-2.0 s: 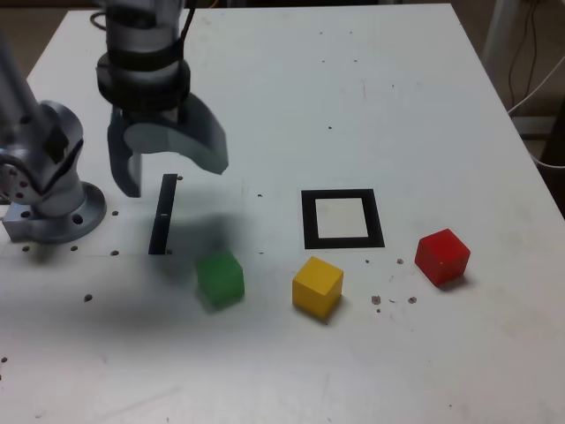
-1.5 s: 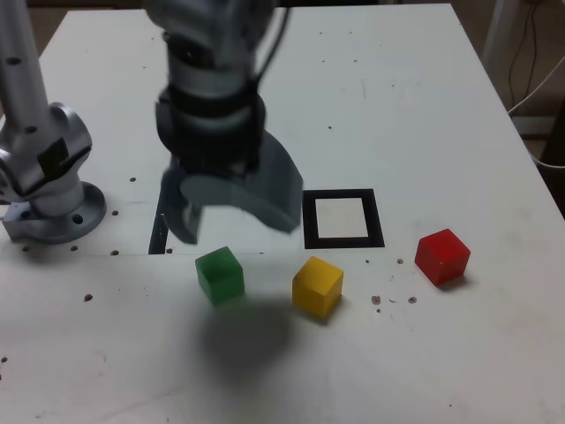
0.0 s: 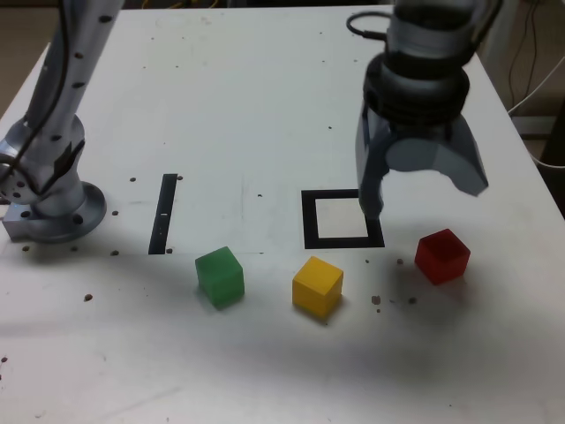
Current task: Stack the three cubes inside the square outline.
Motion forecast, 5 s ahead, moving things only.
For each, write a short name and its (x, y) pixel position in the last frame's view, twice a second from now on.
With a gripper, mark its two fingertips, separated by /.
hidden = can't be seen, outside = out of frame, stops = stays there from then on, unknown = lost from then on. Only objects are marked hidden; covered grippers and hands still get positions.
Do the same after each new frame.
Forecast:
red cube: (442, 257) (442, 257) (442, 257) (441, 257) (438, 257) (438, 256) (439, 256) (411, 233) (375, 204) (345, 184) (339, 183)
gripper: (464, 205)/(376, 199) (480, 246)/(398, 237) (471, 259)/(400, 249) (470, 272)/(406, 261) (468, 275)/(408, 264) (464, 277)/(409, 267) (458, 276)/(410, 268) (429, 262)/(397, 255) (403, 232)/(372, 225) (350, 183)/(320, 176) (382, 182)/(316, 173)

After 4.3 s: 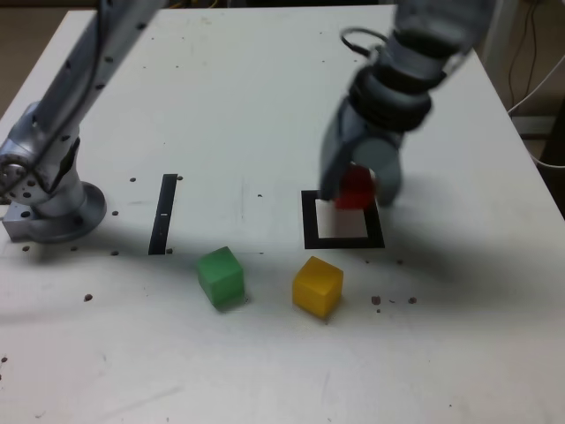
red cube: (354, 186) (341, 183) (335, 182) (329, 180) (328, 180) (328, 180) (328, 180) (328, 180) (328, 185) (330, 192) (333, 199)
gripper: (362, 201)/(333, 193) (345, 176)/(313, 171) (385, 182)/(309, 175) (367, 169)/(295, 164) (371, 179)/(305, 176) (356, 180)/(306, 178) (349, 190)/(311, 188) (338, 188)/(313, 188) (336, 193)/(315, 192) (348, 203)/(328, 202) (353, 213)/(330, 212)

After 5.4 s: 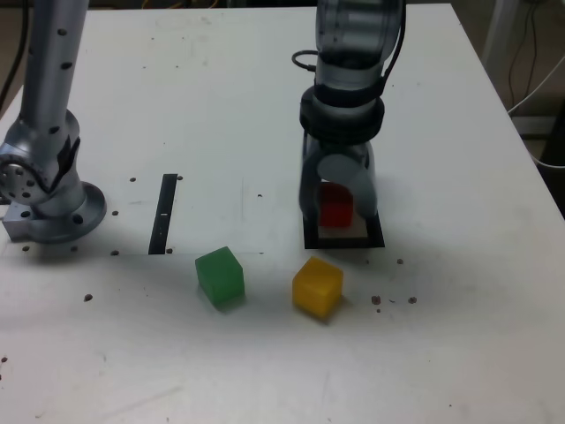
yellow cube: (318, 286) (318, 286) (318, 286) (318, 286) (318, 286) (319, 288) (319, 287) (317, 284) (317, 279) (328, 174) (331, 162)
gripper: (388, 214)/(317, 207) (375, 195)/(298, 184) (359, 237)/(272, 211) (336, 267)/(261, 219) (351, 327)/(275, 278) (365, 334)/(295, 292) (338, 314)/(299, 291) (335, 309)/(304, 291) (323, 291)/(304, 280) (339, 182)/(318, 177) (340, 175)/(320, 171)

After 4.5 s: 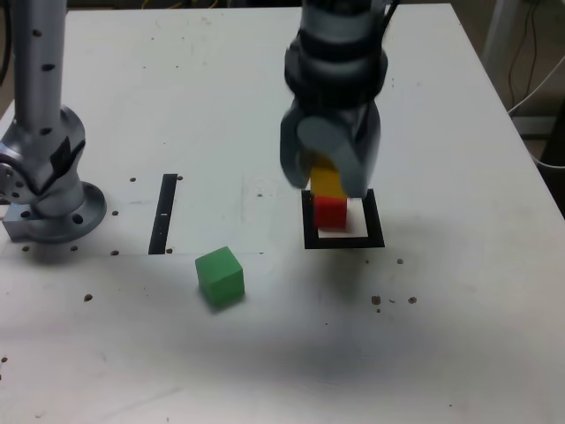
yellow cube: (328, 174) (331, 162) (330, 176) (332, 179) stops
gripper: (339, 182)/(318, 177) (340, 175)/(320, 171) (338, 191)/(318, 188) (382, 196)/(317, 187) (389, 195)/(310, 185) (316, 161)/(231, 157) (259, 190)/(171, 195) (247, 239)/(159, 244) (253, 264)/(169, 269) (254, 278)/(183, 281) (240, 282)/(187, 284)

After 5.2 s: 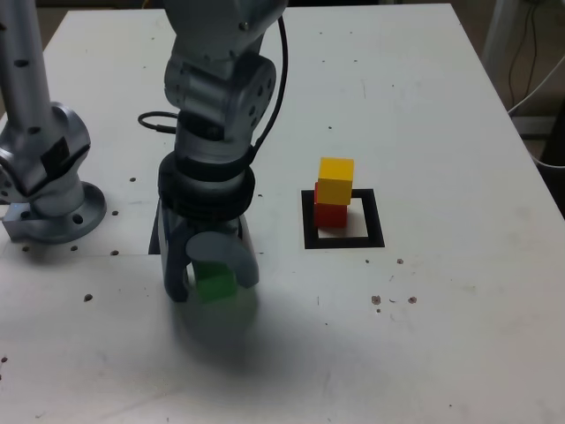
green cube: (214, 276) (217, 274) (222, 183) (273, 110) (293, 123) (313, 137) (334, 151) (335, 153) stops
gripper: (237, 283)/(188, 285) (229, 278)/(201, 279) (234, 192)/(209, 192) (289, 121)/(264, 119) (342, 143)/(317, 140) (332, 156)/(308, 152) (342, 161)/(318, 157) (358, 167)/(317, 160) (389, 169)/(309, 155) (378, 122)/(287, 117) (253, 114)/(166, 105)

